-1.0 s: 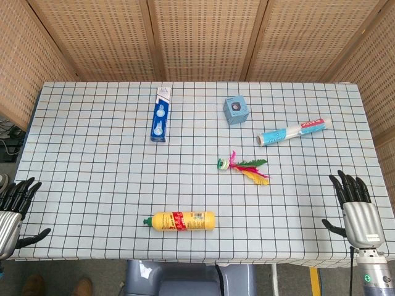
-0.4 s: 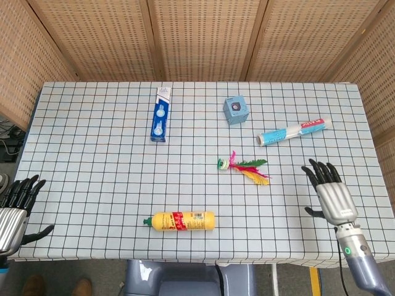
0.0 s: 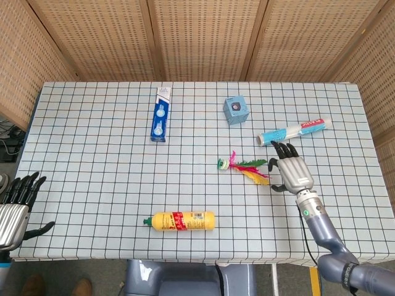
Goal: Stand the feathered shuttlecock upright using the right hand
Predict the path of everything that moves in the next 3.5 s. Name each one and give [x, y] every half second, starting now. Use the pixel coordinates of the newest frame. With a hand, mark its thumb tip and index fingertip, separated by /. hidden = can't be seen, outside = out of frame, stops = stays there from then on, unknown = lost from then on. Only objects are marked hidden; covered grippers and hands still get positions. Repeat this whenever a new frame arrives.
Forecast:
feathered shuttlecock: [243, 168] [243, 168] [243, 168] [244, 169] [246, 165] [255, 163] [247, 168] [245, 169]
right robot hand: [272, 186]/[270, 171] [261, 181]/[259, 169] [264, 179]/[262, 171] [265, 175]/[265, 171] [263, 167]/[262, 163] [262, 161]/[260, 157] [248, 163]/[243, 157] [278, 174]/[266, 140]

